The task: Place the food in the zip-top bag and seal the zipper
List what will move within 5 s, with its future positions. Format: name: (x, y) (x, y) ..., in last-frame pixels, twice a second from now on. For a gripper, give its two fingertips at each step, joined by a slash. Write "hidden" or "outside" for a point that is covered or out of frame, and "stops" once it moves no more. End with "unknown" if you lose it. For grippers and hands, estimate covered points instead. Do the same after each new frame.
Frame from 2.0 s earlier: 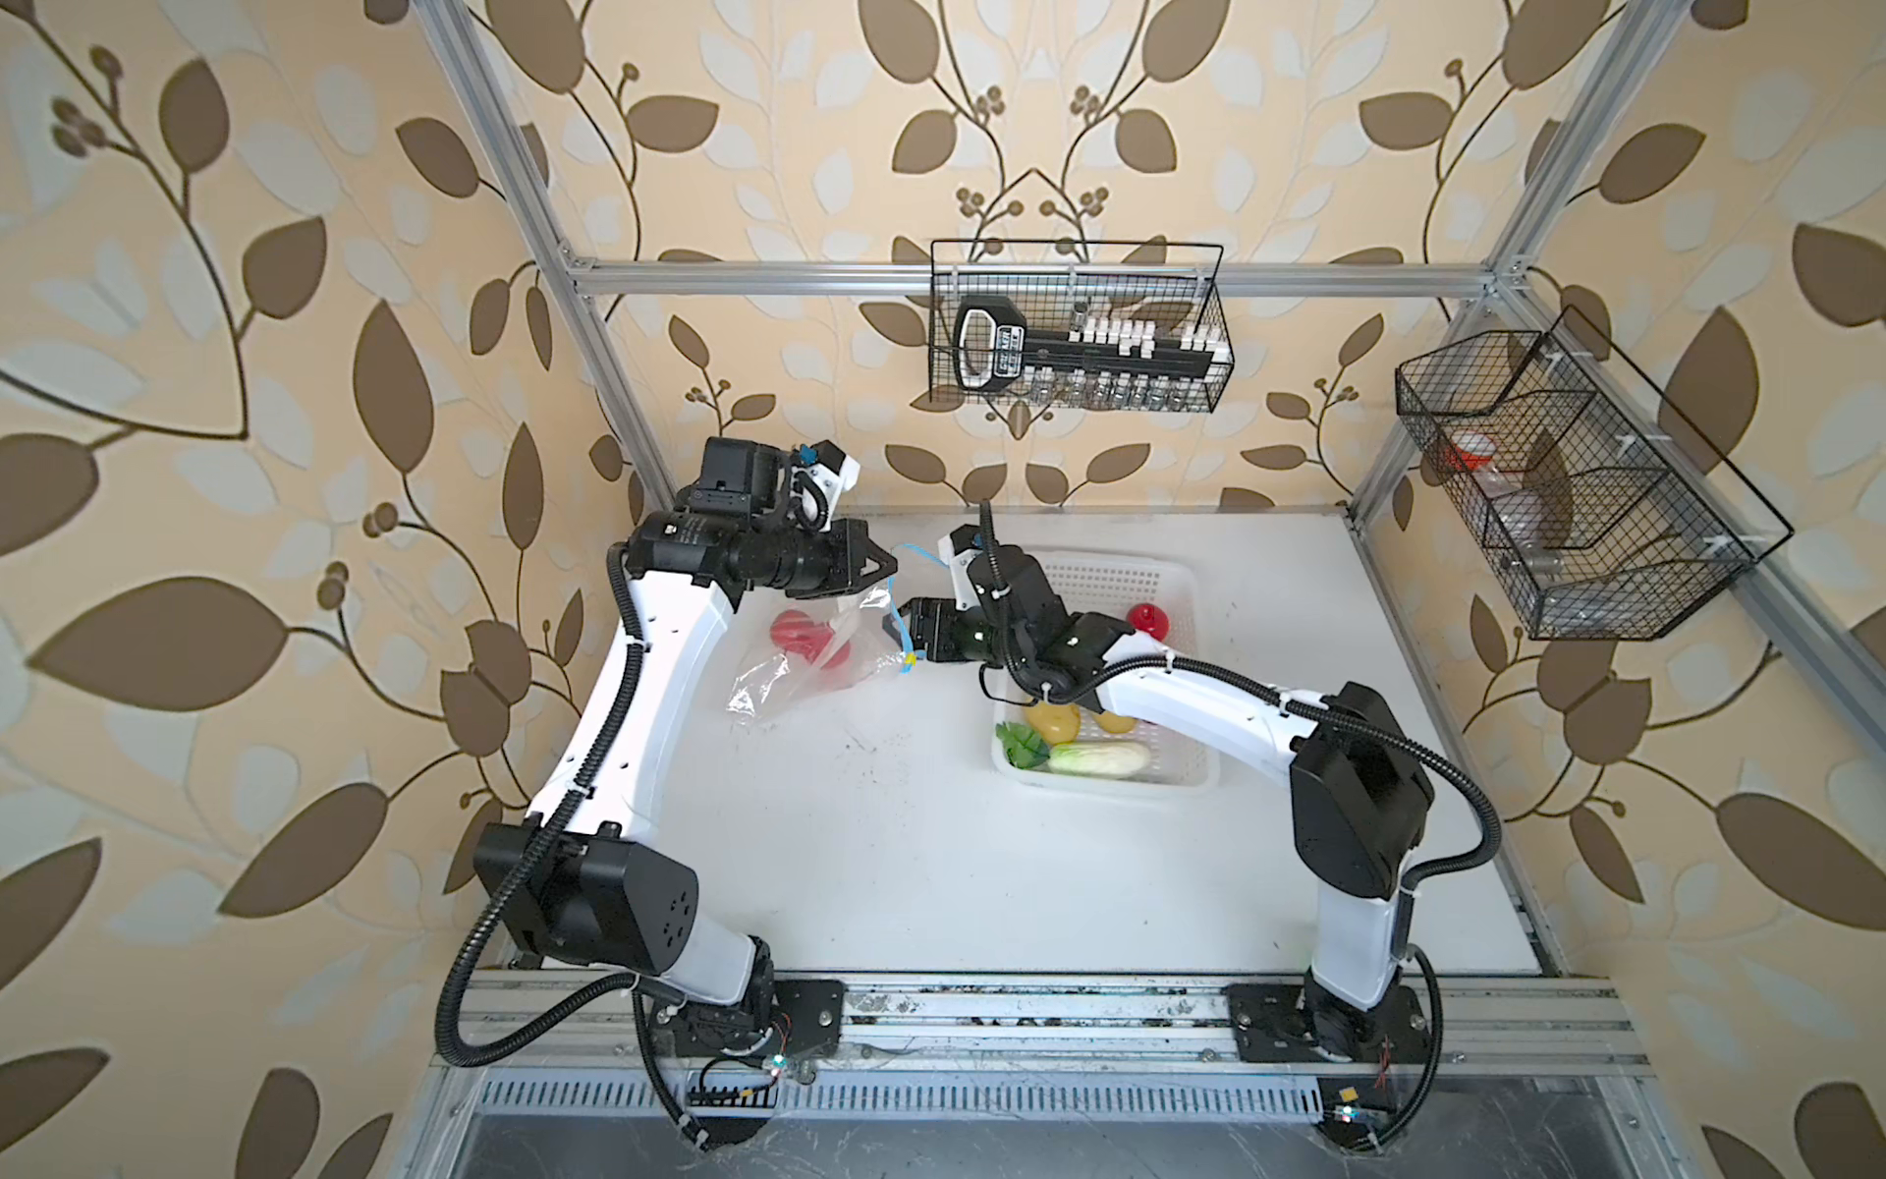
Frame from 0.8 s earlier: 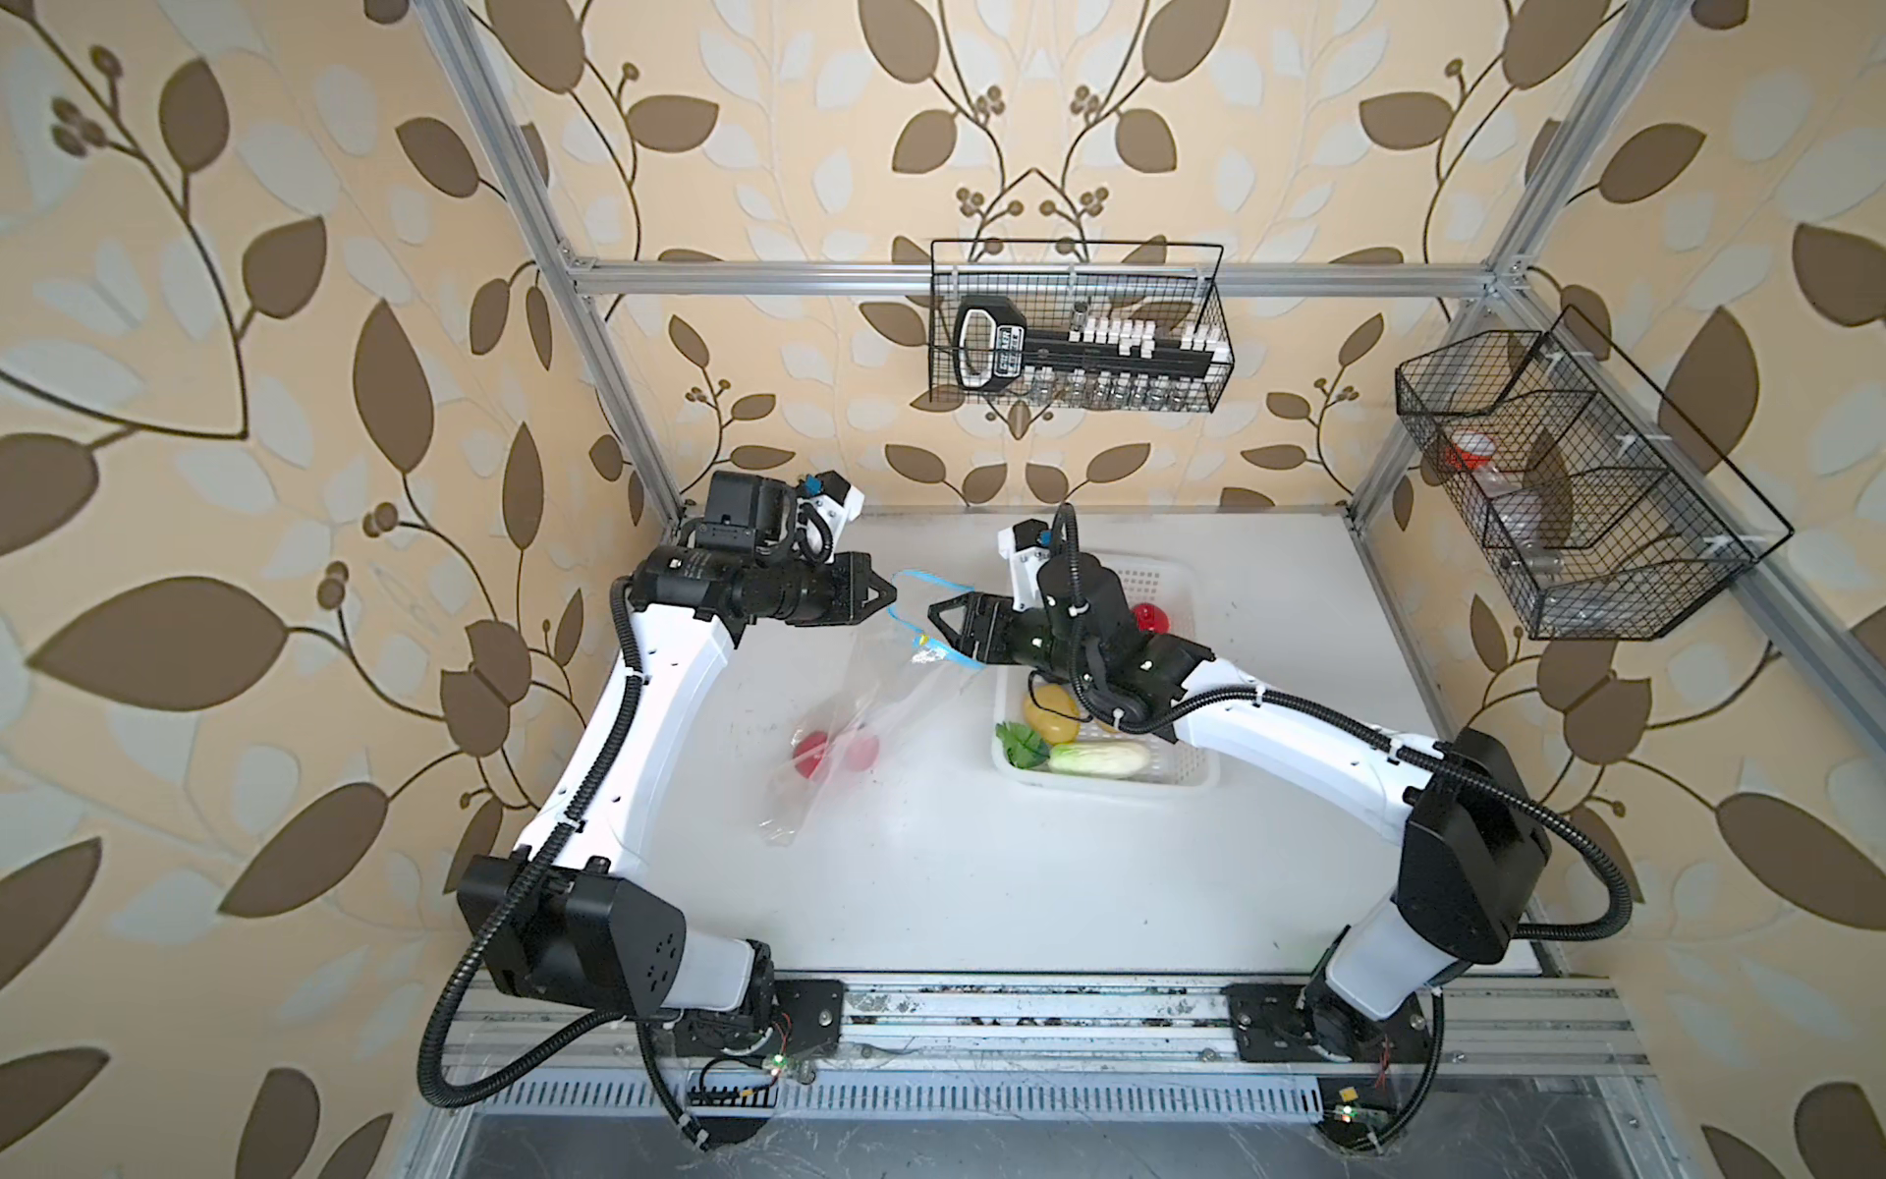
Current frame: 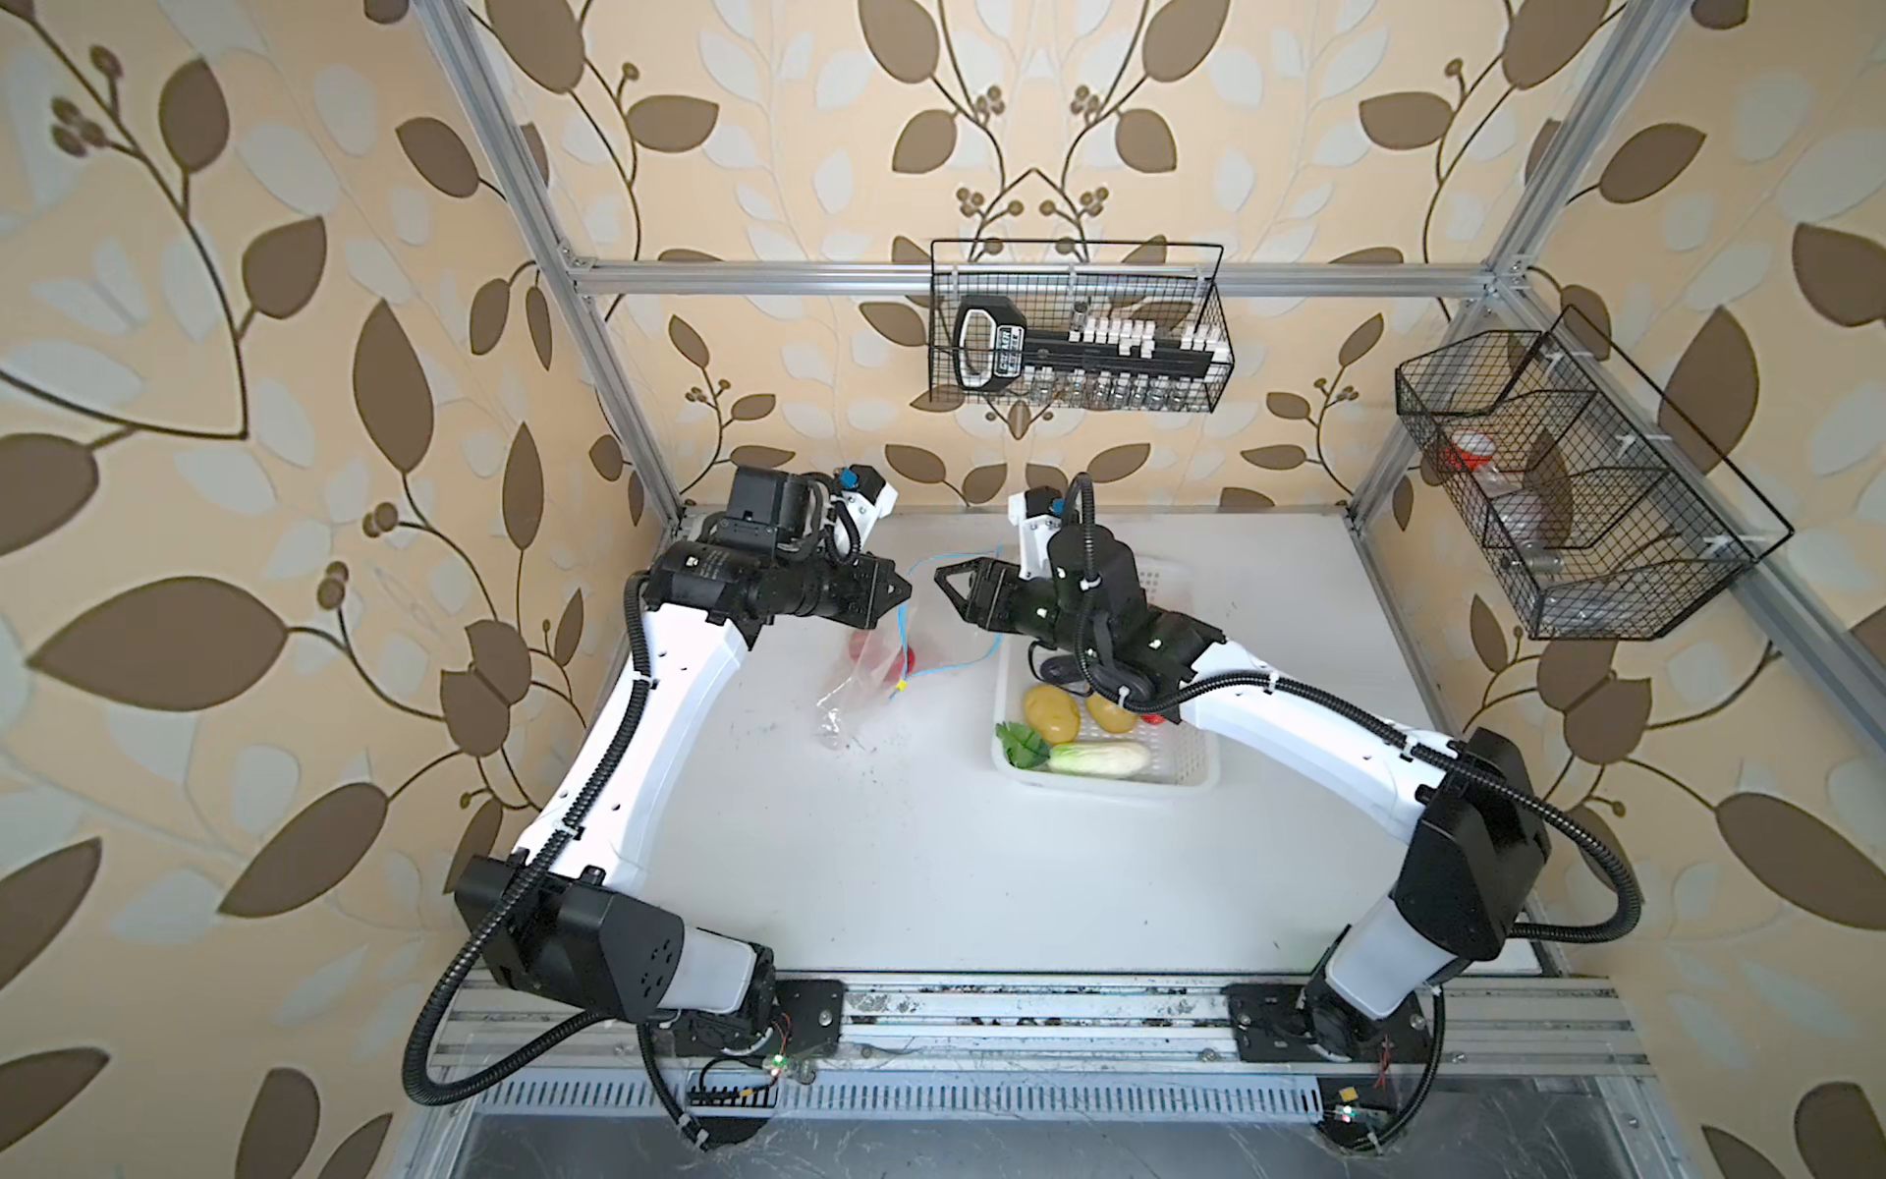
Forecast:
clear zip-top bag with blue zipper: (899, 648) (896, 640) (877, 640) (870, 645) (867, 657) (854, 663) stops
red toy produce: (887, 663) (863, 648) (838, 637) (829, 639) (825, 648) hidden hidden hidden hidden hidden hidden
robot's left gripper: (911, 587)/(912, 587) (909, 593)/(909, 593) (900, 601)/(900, 601) (889, 610)/(889, 610) (890, 624)/(890, 624) (878, 632)/(878, 632) stops
robot's right gripper: (940, 574)/(972, 580) (972, 572)/(1005, 579) (1030, 611)/(1064, 620) (1053, 623)/(1096, 634) (1064, 639)/(1128, 655) (1089, 661)/(1164, 676) (1084, 694)/(1161, 697) (1080, 693)/(1153, 693) (1089, 705)/(1144, 705) stops

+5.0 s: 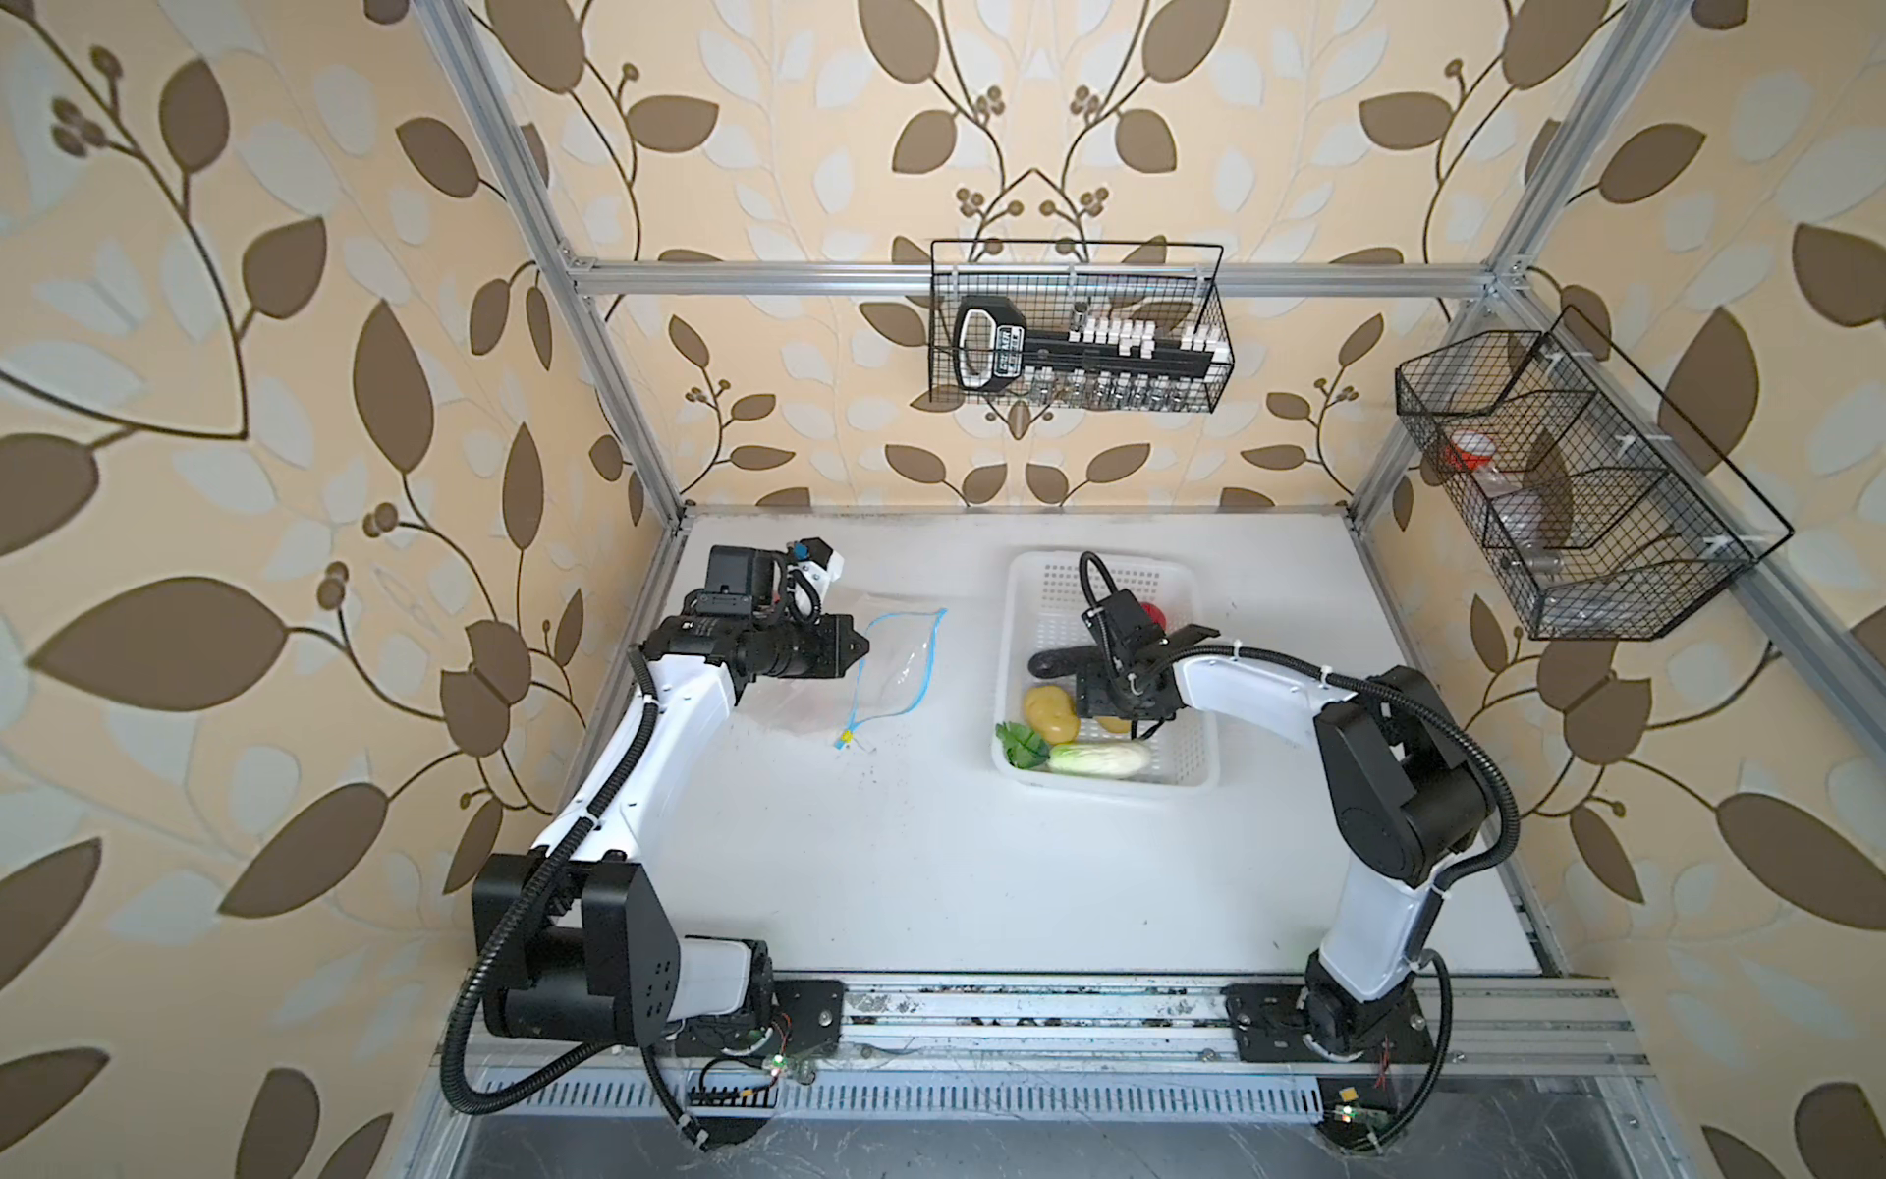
yellow-brown potato: (1114, 707) (1108, 702) (1108, 703) (1110, 703) (1118, 695) (1122, 683) (1115, 663) (1100, 643) (1076, 634) (1038, 631) (988, 626)
robot's left gripper: (868, 642)/(868, 642) (868, 642)/(868, 642) (868, 642)/(869, 642) (865, 645)/(865, 645) (865, 644)/(865, 644) (863, 648)/(863, 648) (864, 645)/(864, 645) (874, 646)/(874, 646) (901, 628)/(901, 628) stops
robot's right gripper: (1084, 700)/(1140, 703) (1077, 690)/(1131, 693) (1081, 694)/(1128, 696) (1079, 686)/(1125, 689) (1089, 670)/(1136, 678) (1091, 659)/(1137, 669) (1088, 642)/(1133, 652) (1077, 636)/(1120, 645) (1039, 629)/(1081, 633) (1005, 634)/(1045, 630) (951, 622)/(992, 614)

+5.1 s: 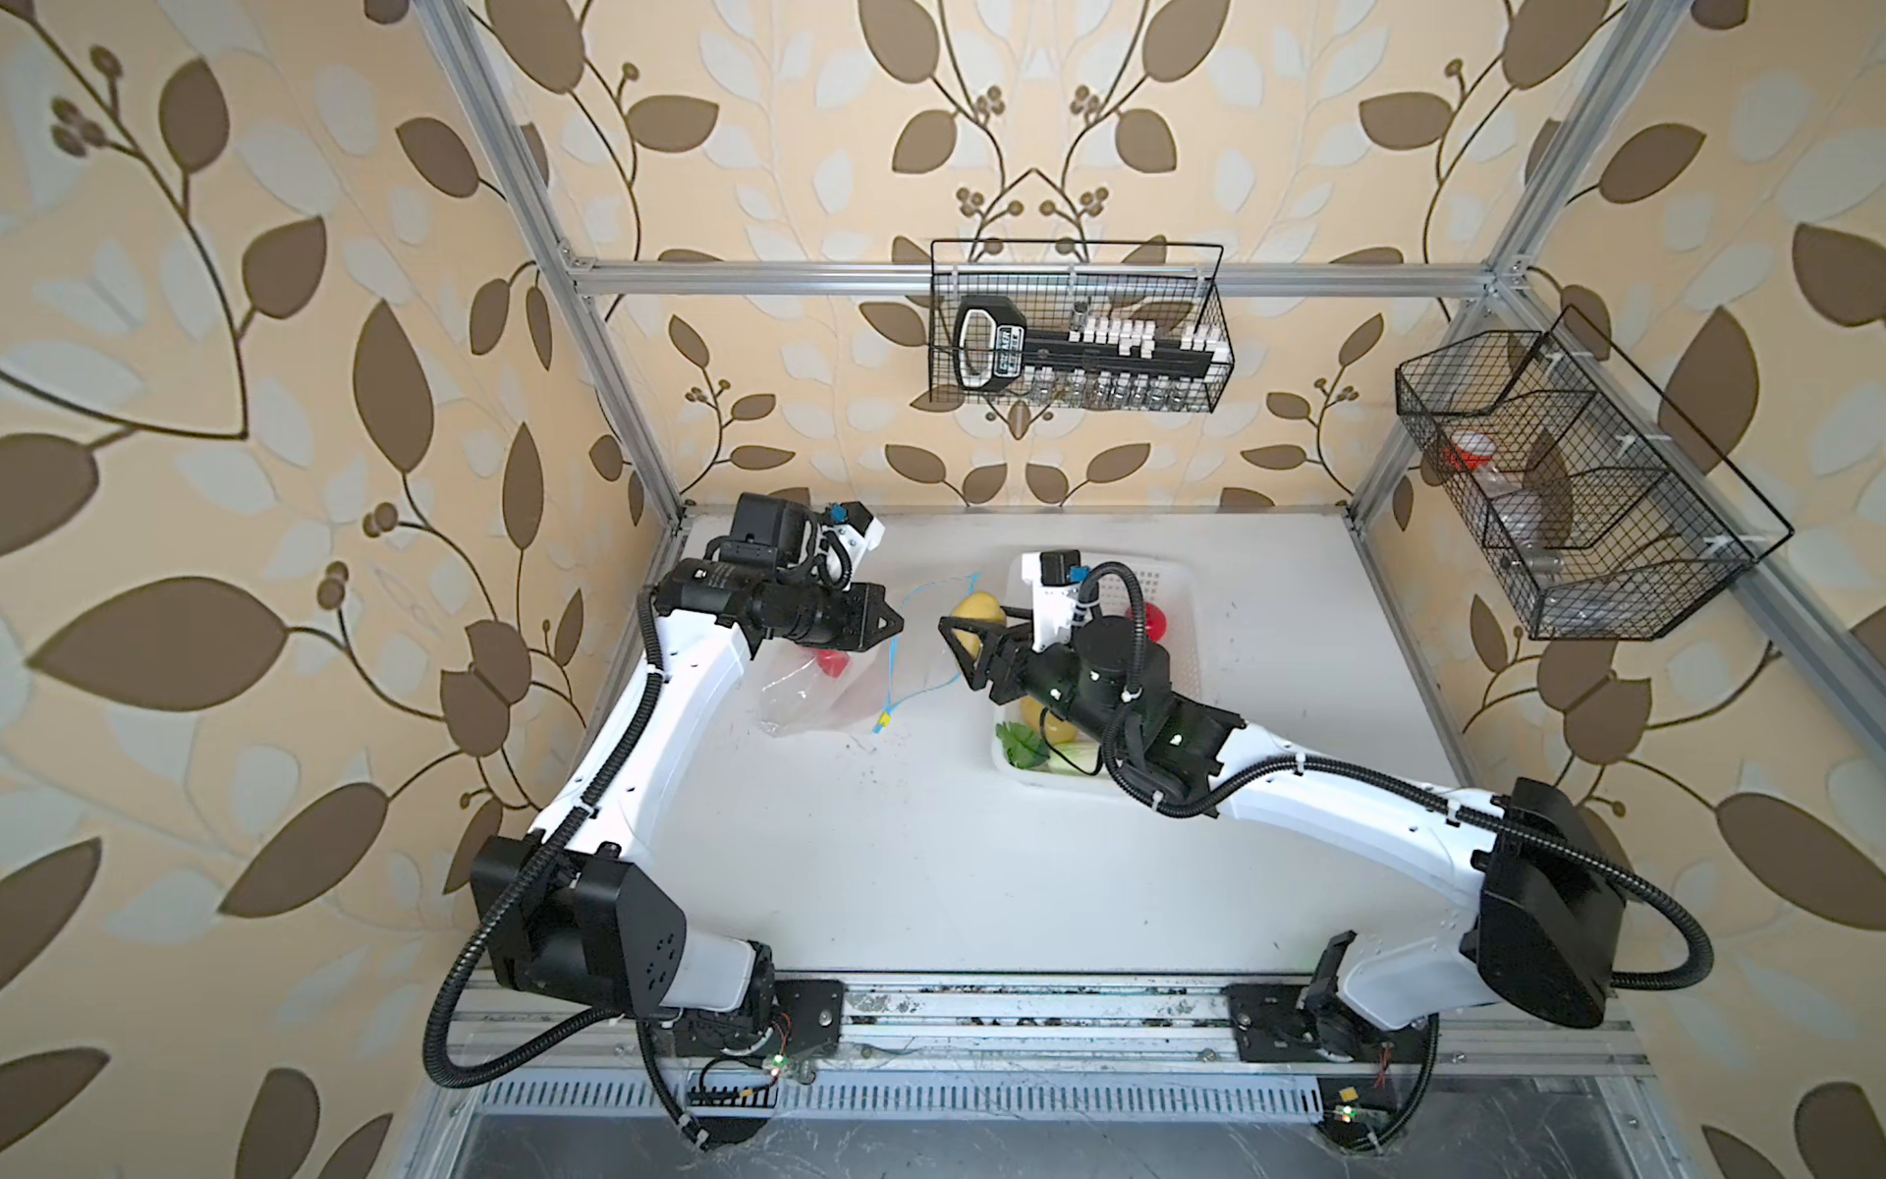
yellow-brown potato: (978, 625) (946, 625) (933, 640) (924, 645) (908, 640) (884, 658) (868, 681) stops
red toy produce: (831, 654) (831, 651) (835, 651) (839, 651) (843, 643) (819, 653) (813, 679) (816, 700) stops
robot's right gripper: (943, 623)/(984, 614) (912, 624)/(951, 613) (901, 638)/(939, 629) (894, 644)/(933, 635) (874, 641)/(913, 633) (870, 647)/(910, 640) (871, 646)/(924, 637) (881, 640)/(939, 630) (900, 631)/(926, 628) (918, 614)/(945, 612) (968, 636)/(1007, 637)

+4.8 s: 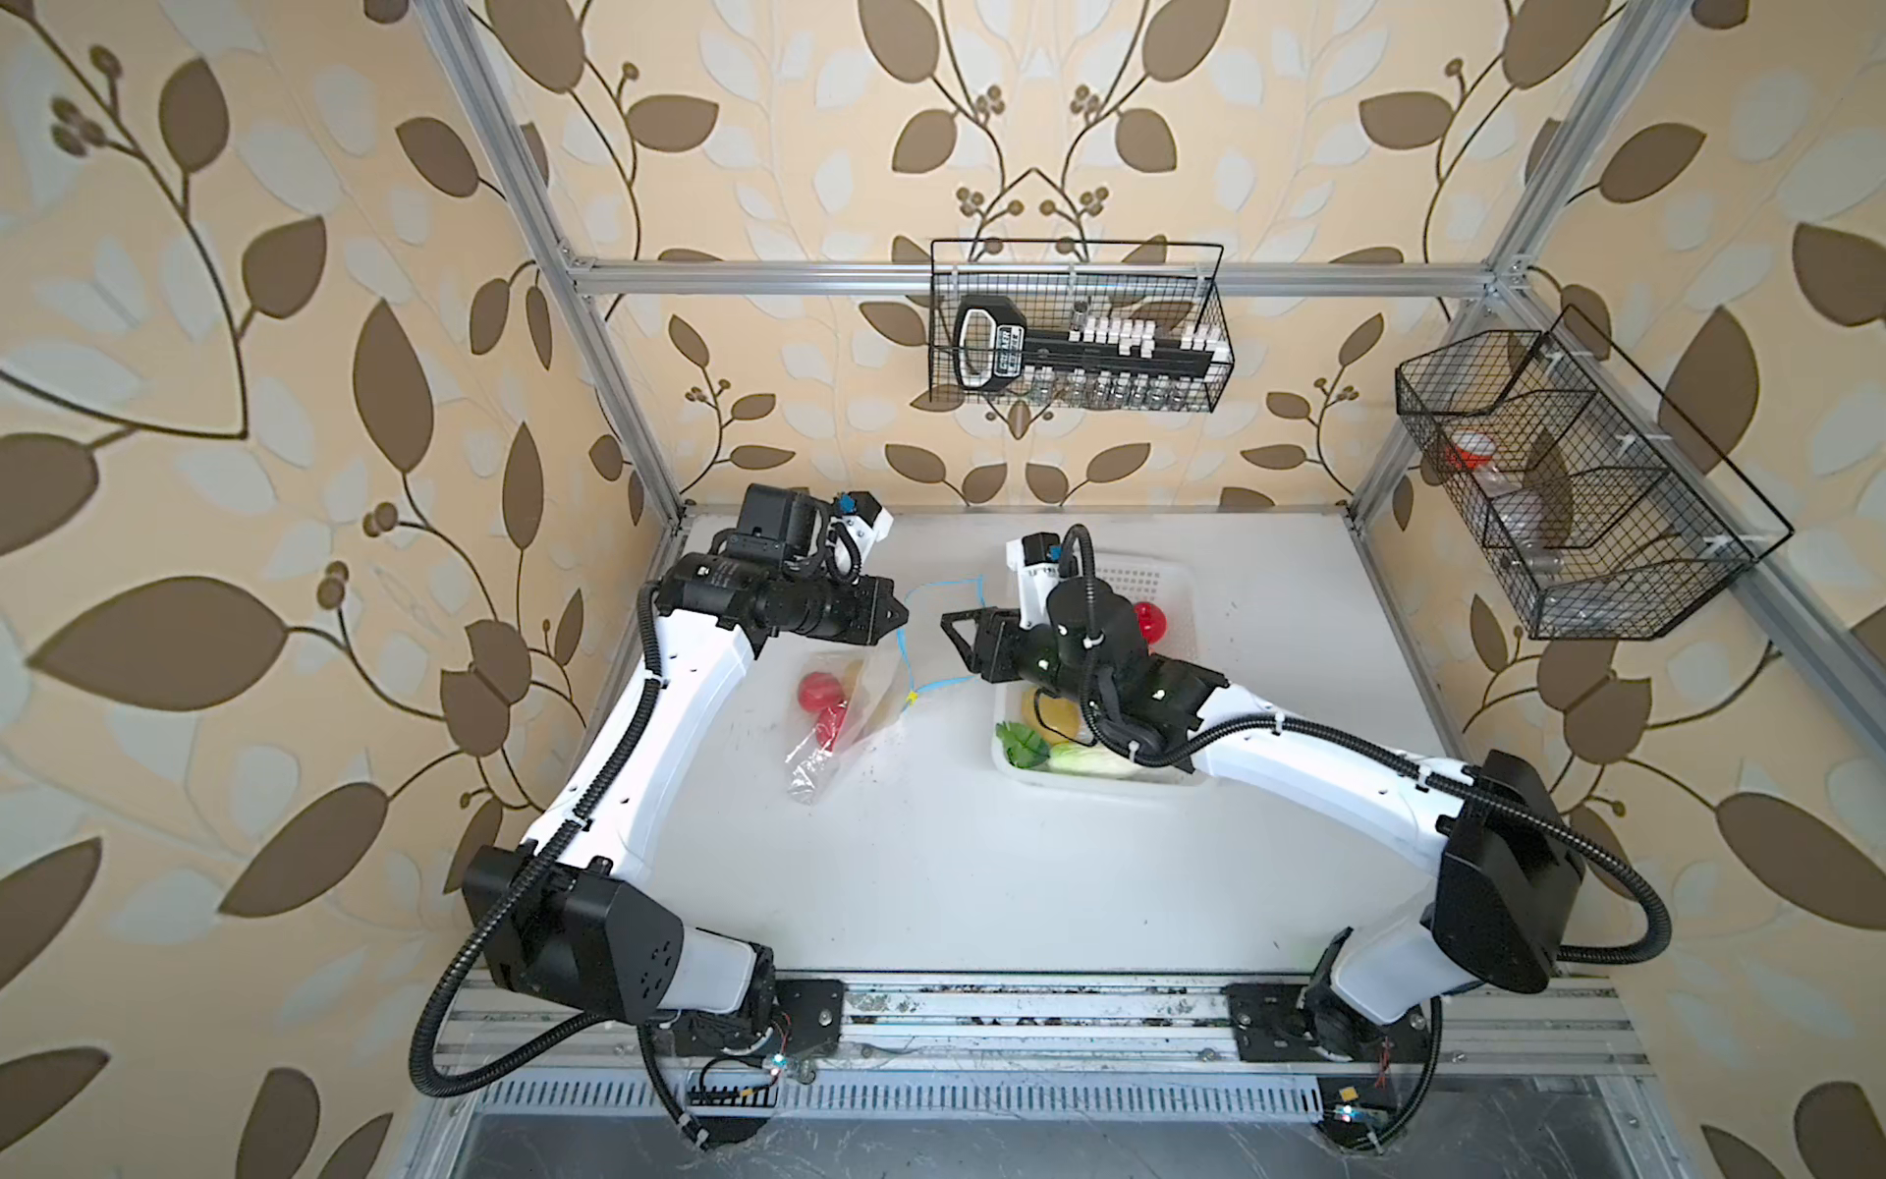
robot's left gripper: (909, 613)/(909, 613) (905, 615)/(905, 615) (896, 618)/(896, 619) (894, 621)/(894, 621) (888, 640)/(888, 640) (885, 666)/(885, 666) stops
robot's right gripper: (944, 621)/(977, 621) (1003, 640)/(1054, 643) (1039, 651)/(1109, 663) (1062, 664)/(1138, 676) (1093, 668)/(1172, 677) (1097, 680)/(1173, 688) (1092, 684)/(1166, 690) (1104, 661)/(1161, 661) (1110, 667)/(1162, 664) stops

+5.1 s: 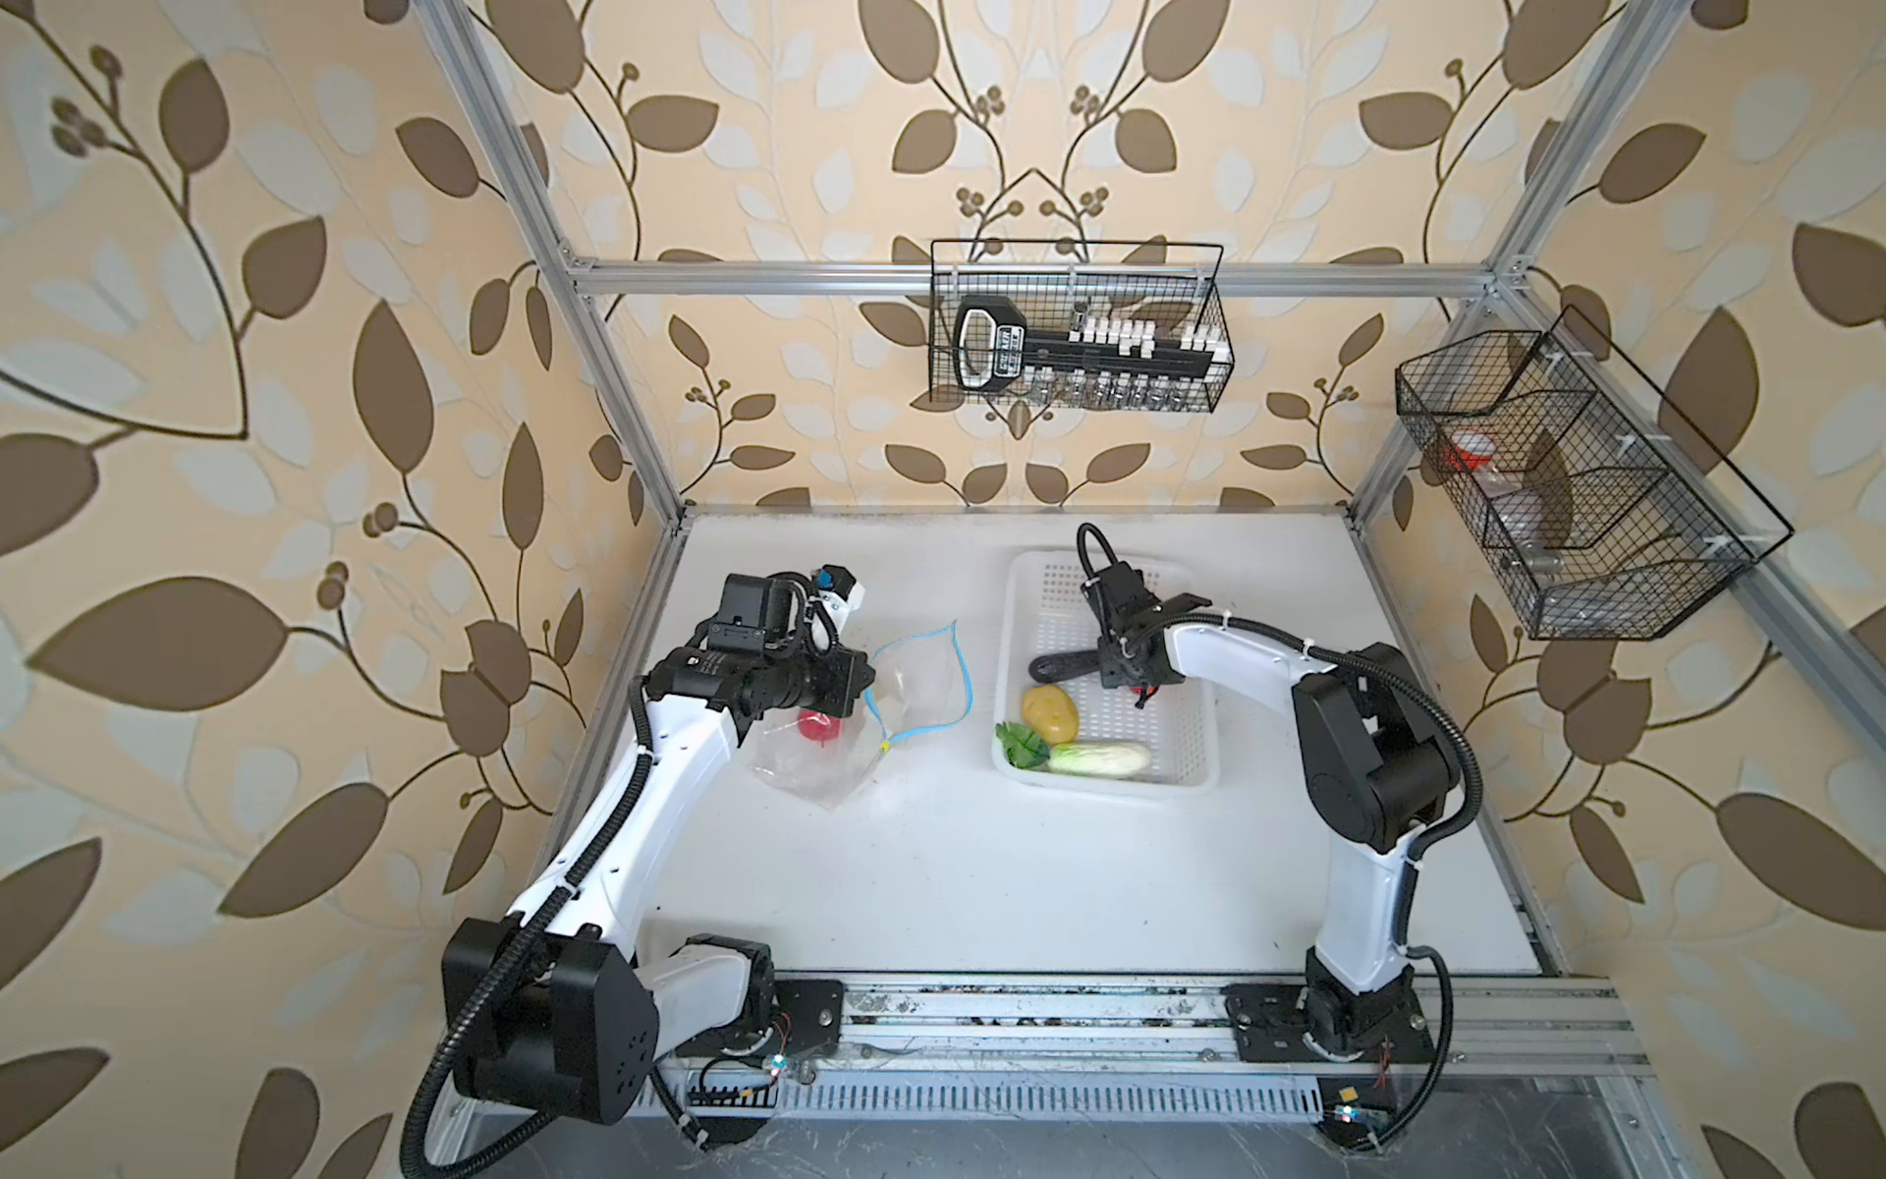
clear zip-top bag with blue zipper: (858, 710) (858, 710) (858, 710) (858, 710) (858, 710) (858, 710) (858, 710) (858, 690) (855, 681) stops
yellow-brown potato: (881, 693) (881, 693) (881, 693) (881, 693) (881, 693) (881, 693) (881, 693) (869, 669) (861, 659) (852, 651) (845, 646)
red and yellow mango: (1143, 672) (1143, 672) (1145, 664) (1150, 653) (1153, 644) (1155, 634) (1137, 631) (1126, 625) (1060, 633) (985, 631) (927, 630)
robot's left gripper: (875, 671)/(875, 671) (875, 671)/(875, 672) (873, 671)/(874, 671) (873, 671)/(873, 671) (875, 671)/(875, 671) (875, 671)/(876, 671) (875, 672)/(876, 672) (873, 644)/(873, 644) (869, 634)/(869, 634) (867, 623)/(867, 623) (866, 619)/(867, 619)
robot's right gripper: (1118, 669)/(1162, 666) (1126, 669)/(1160, 667) (1120, 664)/(1152, 663) (1123, 655)/(1155, 656) (1127, 649)/(1159, 652) (1136, 634)/(1168, 641) (1120, 632)/(1151, 639) (1107, 623)/(1135, 629) (1045, 638)/(1072, 639) (966, 633)/(995, 628) (905, 630)/(935, 623)

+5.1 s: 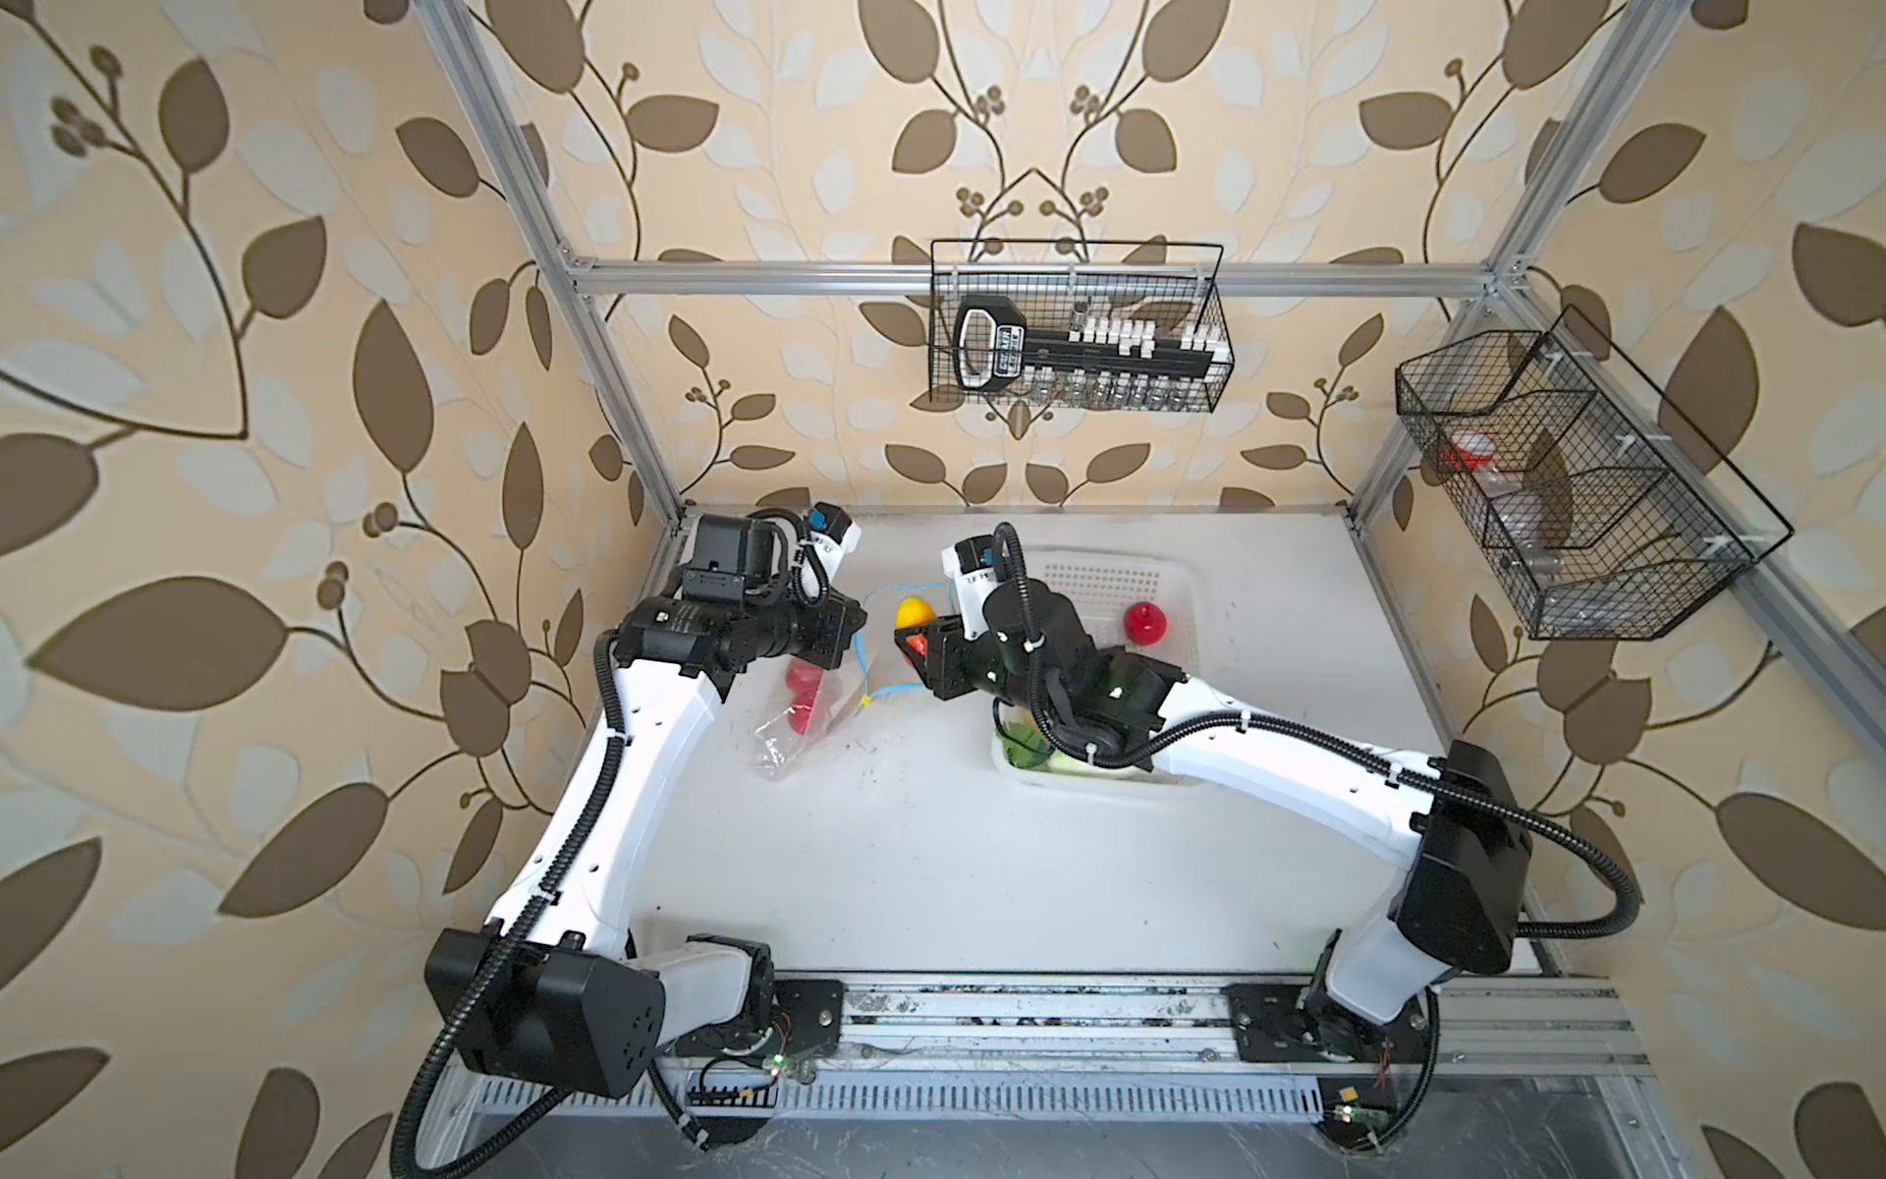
clear zip-top bag with blue zipper: (843, 675) (839, 673) (835, 671) (838, 669) (844, 669) (848, 675) (847, 692) (847, 705) (848, 715) (842, 713) (831, 707)
yellow-brown potato: (843, 646) hidden hidden hidden hidden (860, 648) (866, 660) (872, 672) (875, 680) (868, 680) (855, 678)
red and yellow mango: (916, 631) (894, 645) (867, 669) (849, 692) (844, 697) (841, 710) (832, 724) (826, 729) stops
robot's left gripper: (867, 614)/(867, 614) (866, 613)/(866, 613) (866, 607)/(866, 607) (866, 606)/(866, 607) (865, 606)/(866, 606) (867, 617)/(867, 617) (869, 639)/(869, 639) (869, 661)/(869, 661) (869, 678)/(869, 679) (854, 672)/(854, 672) (834, 663)/(834, 663)
robot's right gripper: (899, 635)/(930, 628) (880, 651)/(911, 643) (863, 671)/(905, 658) (874, 662)/(929, 648) (929, 643)/(997, 634) (992, 630)/(1064, 636) (1034, 634)/(1111, 645) (1071, 635)/(1149, 649) (1081, 644)/(1159, 657) (1104, 642)/(1179, 658) (1107, 634)/(1180, 647)

